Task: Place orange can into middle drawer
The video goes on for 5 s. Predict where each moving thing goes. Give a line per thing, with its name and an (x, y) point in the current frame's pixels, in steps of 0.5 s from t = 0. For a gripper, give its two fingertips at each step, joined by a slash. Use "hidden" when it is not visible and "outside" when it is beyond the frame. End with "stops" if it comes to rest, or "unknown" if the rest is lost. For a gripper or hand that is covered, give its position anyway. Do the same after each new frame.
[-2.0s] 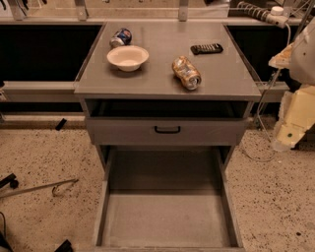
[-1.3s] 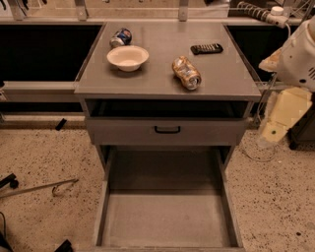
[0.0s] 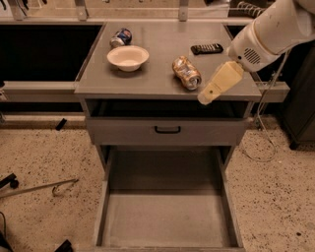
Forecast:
gripper: (202, 101)/(227, 52) (186, 81)/(213, 43) (174, 72)/(200, 39) (173, 72)/(199, 39) (170, 73)/(196, 43) (169, 77)/(194, 49) (168, 81)/(191, 54) (168, 84)/(190, 57) (173, 84)/(190, 63) (179, 83)/(190, 68) (183, 82)/(195, 67)

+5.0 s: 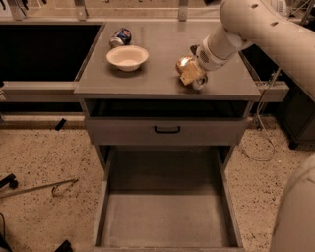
orange can: (192, 73) (196, 82) (200, 90) (202, 106) (201, 135) (196, 162) (183, 184) (172, 190) (157, 203) (151, 206) (155, 205)
gripper: (183, 82)/(195, 67) (189, 92)/(201, 75) (195, 101)/(206, 84) (199, 118)/(210, 100) (199, 149)/(208, 130) (195, 176)/(203, 158) (184, 196)/(190, 179) (173, 203)/(179, 186) (157, 214)/(163, 199) (148, 217)/(157, 202) (152, 215)/(160, 202)

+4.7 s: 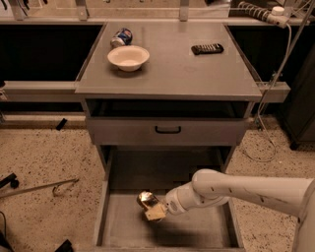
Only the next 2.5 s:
orange can: (151, 206) (157, 204) (159, 204) (159, 204) (159, 204) (152, 207)
gripper: (148, 217)/(157, 202) (153, 213)/(162, 202) (155, 212)/(164, 202) (154, 213)/(163, 202) (154, 213)/(163, 202) (149, 216)/(165, 201)

